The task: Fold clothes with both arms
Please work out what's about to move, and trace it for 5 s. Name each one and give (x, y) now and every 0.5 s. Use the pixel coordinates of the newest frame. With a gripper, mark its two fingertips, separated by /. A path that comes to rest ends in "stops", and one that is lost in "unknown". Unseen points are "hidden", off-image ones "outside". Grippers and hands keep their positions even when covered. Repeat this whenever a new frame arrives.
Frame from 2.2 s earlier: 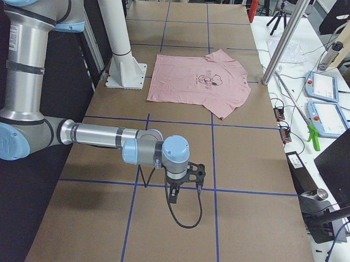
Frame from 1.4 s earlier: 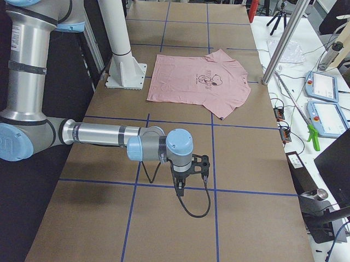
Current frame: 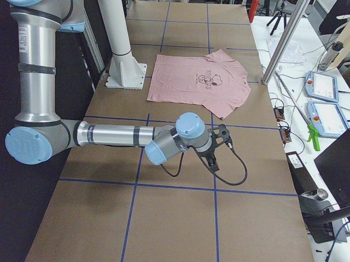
robot's right gripper: (210, 148)/(217, 166) (225, 121)/(229, 138) (230, 106)/(231, 118) (228, 104)/(229, 113) (220, 108)/(222, 117) (222, 110)/(224, 117) (220, 112)/(221, 118) (221, 114)/(222, 119) (221, 115)/(223, 120) (221, 116)/(222, 120) (221, 118)/(222, 120)

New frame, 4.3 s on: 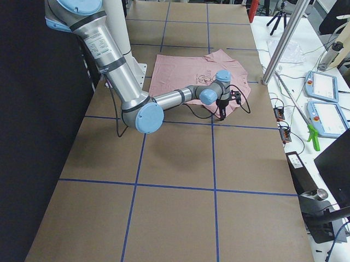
robot's right gripper: (221, 115)/(222, 120) (221, 117)/(222, 121) (222, 115)/(222, 115) (222, 114)/(223, 114) (223, 113)/(224, 119) (222, 116)/(223, 120) (222, 117)/(222, 120) (222, 117)/(222, 117) (222, 100)/(222, 101) (220, 88)/(220, 88) (221, 86)/(221, 87)

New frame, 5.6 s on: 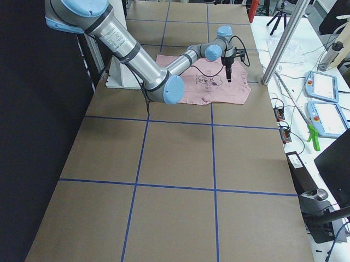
robot's left gripper: (222, 2)/(216, 7) (224, 19)/(221, 23) (225, 39)/(224, 43) (226, 46)/(225, 50) (224, 48)/(224, 51) (222, 50)/(222, 53) (221, 52)/(221, 52) (222, 52)/(222, 52) (223, 55)/(223, 56) (222, 62)/(222, 62) (222, 60)/(222, 64)
robot's right gripper: (230, 74)/(230, 82) (235, 79)/(238, 90) (232, 93)/(237, 104) (232, 94)/(237, 106) (232, 95)/(236, 106) (232, 95)/(237, 106) (232, 95)/(237, 106) (232, 95)/(237, 106) (232, 95)/(236, 106) (231, 94)/(236, 105) (228, 90)/(233, 101)

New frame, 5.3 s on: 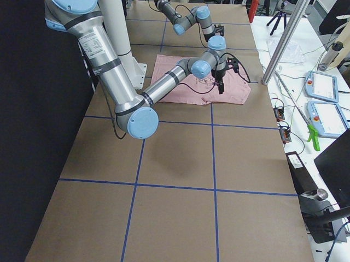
robot's left gripper: (216, 52)/(215, 59) (198, 46)/(196, 51) (175, 47)/(173, 51) (162, 52)/(161, 55) (161, 54)/(160, 58) (160, 55)/(159, 58) (159, 56)/(158, 58) stops
robot's right gripper: (218, 83)/(222, 94) (186, 76)/(186, 87) (159, 79)/(157, 89) (151, 79)/(148, 89) (151, 79)/(148, 89) (151, 80)/(148, 89) (151, 80)/(148, 90) (151, 81)/(148, 91) (150, 88)/(147, 95) (149, 94)/(147, 99) (150, 97)/(147, 101)

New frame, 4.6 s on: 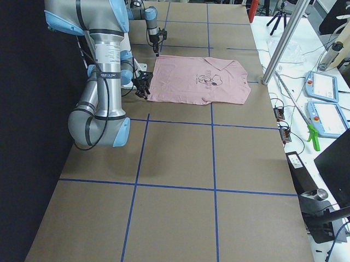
pink printed T-shirt: (199, 81) (199, 81) (199, 81) (199, 81) (198, 80) (196, 79) (194, 78) (192, 78) (194, 78) (196, 78) (199, 78)
robot's left gripper: (158, 58)/(158, 58) (158, 58)/(158, 58) (158, 58)/(158, 58) (158, 58)/(158, 58) (158, 57)/(158, 57) (150, 36)/(150, 36) (154, 28)/(154, 28) (175, 38)/(175, 38) (189, 44)/(189, 45) (200, 44)/(200, 44) (214, 52)/(214, 52)
robot's right gripper: (149, 95)/(147, 100) (150, 97)/(147, 102) (150, 98)/(148, 102) (149, 100)/(149, 100) (150, 98)/(149, 98) (142, 78)/(142, 78) (143, 68)/(143, 68) (164, 69)/(164, 69) (184, 79)/(184, 79) (197, 84)/(197, 84) (213, 97)/(213, 97)

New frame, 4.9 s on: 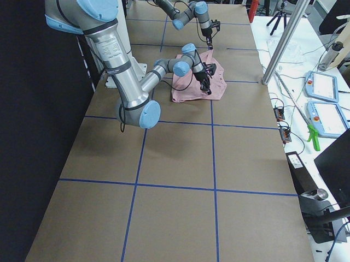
pink printed T-shirt: (199, 78) (199, 78) (199, 79) (199, 79) (199, 79) (199, 79) (200, 77) (202, 73) (204, 69) (214, 65) (220, 63)
robot's left gripper: (211, 50)/(211, 50) (217, 51)/(216, 54) (210, 43)/(208, 49) (189, 49)/(188, 53) (180, 55)/(180, 58) (179, 56)/(179, 59) (179, 57)/(179, 59) (183, 55)/(183, 55) (204, 46)/(204, 46) (231, 45)/(231, 45) (240, 46)/(240, 47)
robot's right gripper: (210, 94)/(210, 94) (221, 101)/(220, 105) (219, 93)/(219, 102) stops

